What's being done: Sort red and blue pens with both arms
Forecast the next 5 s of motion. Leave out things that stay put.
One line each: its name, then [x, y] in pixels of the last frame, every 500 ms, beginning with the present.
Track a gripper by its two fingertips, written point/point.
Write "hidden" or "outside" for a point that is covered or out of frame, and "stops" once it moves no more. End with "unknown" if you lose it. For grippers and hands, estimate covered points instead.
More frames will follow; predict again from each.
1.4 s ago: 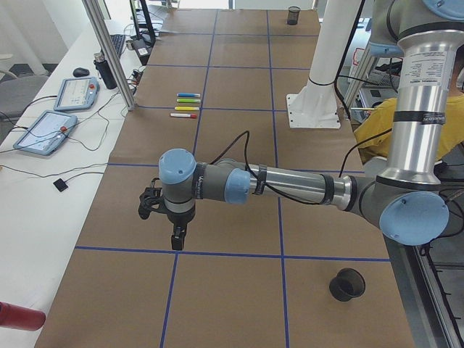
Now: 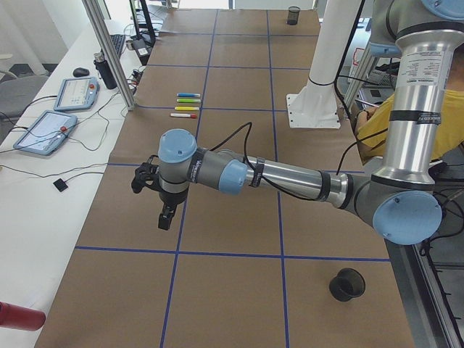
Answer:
robot's left gripper: [166, 226]/[176, 202] [150, 205]/[164, 184] [152, 180]/[167, 163] [154, 155]/[164, 136] [169, 135]/[172, 116] [185, 126]/[185, 110] [190, 121]/[191, 108] [186, 120]/[190, 109] [186, 118]/[190, 108] [190, 119]/[192, 113] [192, 119]/[194, 114]
robot's right gripper: [228, 1]/outside outside outside outside [206, 11]/[206, 6] [204, 29]/[205, 23] [204, 32]/[205, 25] stops

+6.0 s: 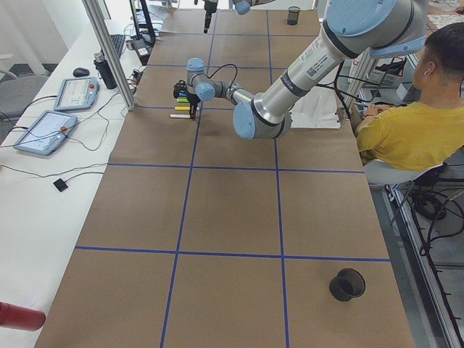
white pen with red cap: [183, 116] [182, 109] [184, 103] [200, 105] [216, 118] [232, 142] [248, 166] [269, 188] [293, 207] [306, 219] [319, 232]
robot's left gripper: [193, 119]/[194, 116] [192, 114]/[193, 112] [194, 105]/[195, 103] [210, 104]/[211, 102] [228, 120]/[229, 117] [246, 144]/[247, 141] [265, 164]/[263, 160] [281, 176]/[277, 172] [307, 192]/[303, 189] [321, 205]/[317, 204] [327, 214]/[322, 213]

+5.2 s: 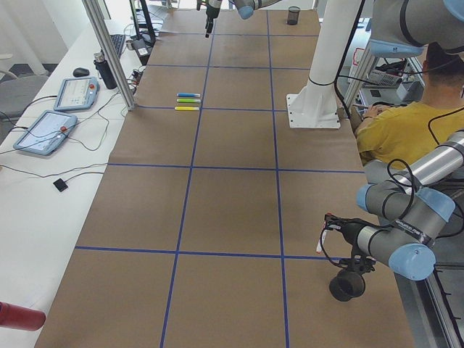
white pen with red cap: [323, 236] [327, 242] [332, 248] [335, 253] [338, 258] [341, 262] [347, 262] [353, 262] [353, 268] [351, 276] [349, 281]
robot's left gripper: [330, 218]/[325, 217] [342, 227]/[337, 227] [339, 230]/[334, 230] [324, 240]/[320, 239] [332, 254]/[327, 251] [359, 243]/[354, 239] [367, 237]/[362, 234] [368, 244]/[362, 241] [369, 246]/[364, 244] [372, 250]/[364, 246] [379, 263]/[353, 249]

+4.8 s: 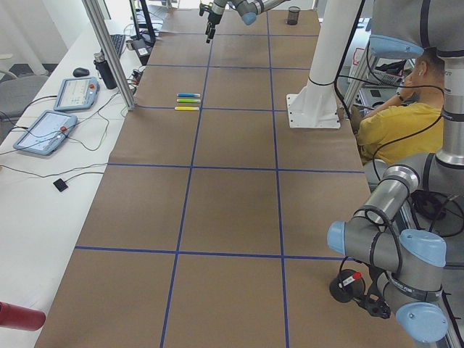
white pen with red cap: [349, 281] hidden hidden hidden hidden [352, 290] stops
robot's left gripper: [378, 257]/[358, 247] [376, 267]/[349, 252] [358, 285]/[330, 263] [322, 320]/[299, 286] [260, 323]/[252, 283] [204, 268]/[206, 237] [187, 233]/[191, 208] [185, 227]/[191, 203] [186, 228]/[192, 204] [187, 233]/[192, 209] [184, 244]/[190, 220]
robot's right gripper: [207, 43]/[206, 36] [207, 43]/[206, 36] [207, 43]/[206, 36] [207, 43]/[206, 36] [208, 44]/[207, 37] [209, 45]/[209, 39] [207, 50]/[209, 43] [207, 69]/[209, 60] [198, 81]/[201, 72] [192, 90]/[196, 81] [196, 96]/[198, 89]

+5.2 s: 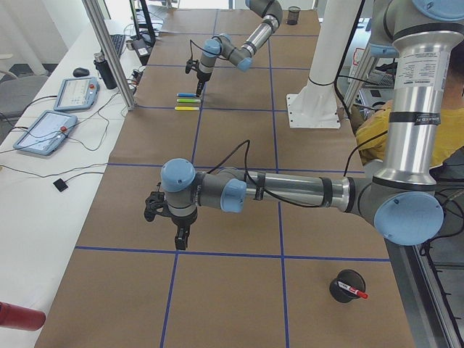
blue pen: [188, 95] [188, 95] [188, 94] [187, 93] [186, 91] [188, 84] [194, 69] [200, 54] [208, 44] [222, 35] [241, 25]
robot's left gripper: [184, 246]/[190, 221] [184, 246]/[190, 221] [184, 246]/[190, 221] [184, 246]/[190, 221] [183, 245]/[189, 221] [183, 244]/[189, 220] [185, 247]/[191, 222] [203, 244]/[207, 219] [217, 245]/[219, 220] stops
robot's right gripper: [196, 97]/[198, 90] [196, 97]/[198, 92] [197, 97]/[199, 93] [198, 97]/[199, 94] [197, 97]/[198, 95] [195, 86]/[196, 84] [203, 66]/[203, 64] [209, 52]/[209, 51] [218, 45]/[218, 43] [229, 32]/[229, 31] [246, 18]/[245, 17]

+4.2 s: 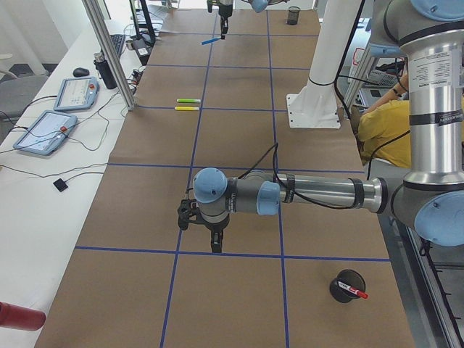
blue pen: [212, 41] [230, 31] [249, 21] [267, 12] [276, 9] [284, 6] [293, 4] [296, 4] [298, 5] [297, 8] [295, 11]
robot's left gripper: [218, 247]/[220, 222] [218, 246]/[220, 221] [216, 243]/[218, 218] [216, 242]/[218, 216] [213, 238]/[216, 213] [211, 234]/[216, 209] [210, 231]/[214, 207] [208, 229]/[213, 205] [207, 227]/[212, 203] [206, 225]/[212, 201] [206, 223]/[212, 199]
robot's right gripper: [222, 40]/[222, 39] [235, 26]/[234, 25] [255, 15]/[254, 14] [276, 8]/[275, 7] [295, 4]/[295, 3] [298, 1]/[299, 1] [299, 2]/[301, 1] [304, 3]/[305, 2] [304, 4]/[305, 3] [303, 3]/[306, 2] outside

